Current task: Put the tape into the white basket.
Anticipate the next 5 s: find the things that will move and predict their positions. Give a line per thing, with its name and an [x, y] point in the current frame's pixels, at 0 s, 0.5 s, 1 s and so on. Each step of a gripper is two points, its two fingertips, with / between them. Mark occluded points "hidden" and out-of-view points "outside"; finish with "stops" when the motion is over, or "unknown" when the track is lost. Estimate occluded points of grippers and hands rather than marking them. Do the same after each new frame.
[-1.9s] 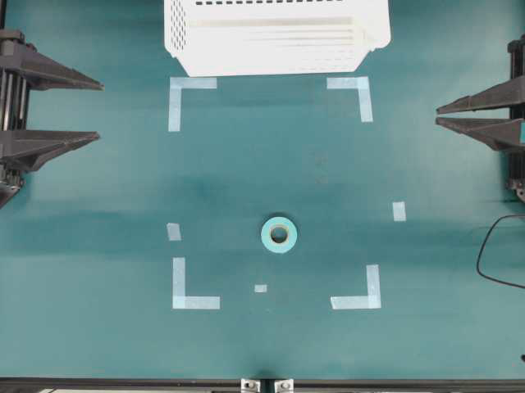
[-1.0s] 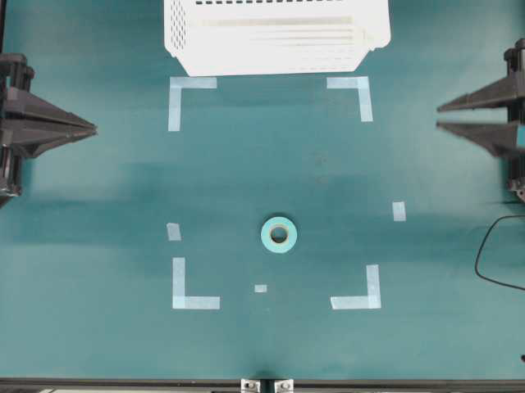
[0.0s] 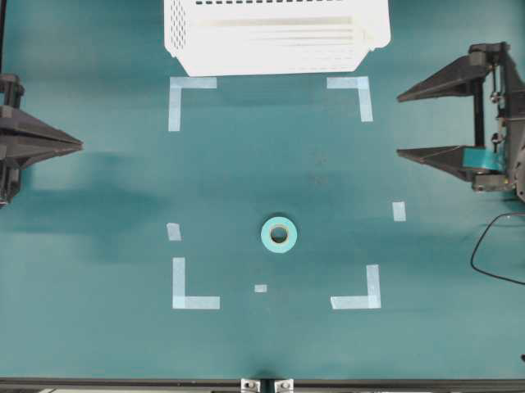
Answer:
robot's right gripper: [406, 158]/[405, 95] [384, 179]/[381, 118] [350, 197]/[349, 138] [324, 221]/[320, 165] [309, 236]/[305, 181] [303, 249]/[299, 195] [296, 255]/[292, 203] [288, 258]/[283, 207] [285, 263]/[280, 212] stops

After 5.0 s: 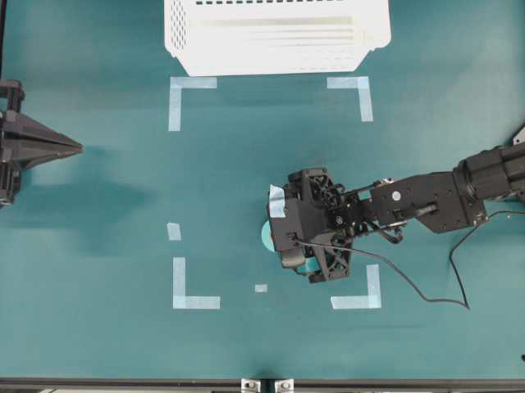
teal tape roll: [279, 235] [277, 235] [286, 230] [293, 222] [287, 177] [294, 114] [318, 47] [331, 15] [334, 21] [329, 47] [330, 48]
robot's right gripper: [282, 263]/[277, 213] [277, 255]/[274, 219] [285, 251]/[282, 212] [294, 246]/[290, 205] [285, 203]/[286, 161] [287, 133]/[294, 93] [305, 67]/[320, 30] [323, 16]/outside [325, 20]/outside [322, 42]/outside [360, 134]/[364, 72]

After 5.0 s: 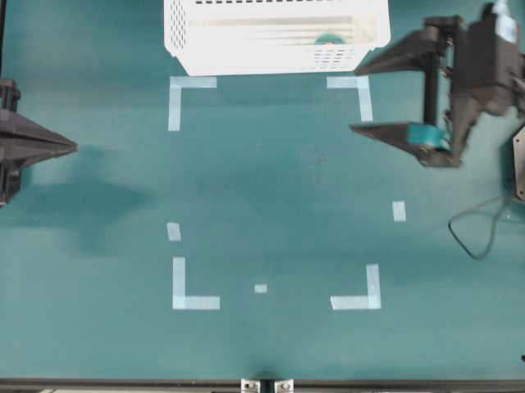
robot's right gripper: [355, 131]/[360, 69] [417, 172]/[411, 109] [474, 168]/[465, 105] [468, 176]/[461, 116] [463, 183]/[458, 130] [462, 185]/[458, 136] stops

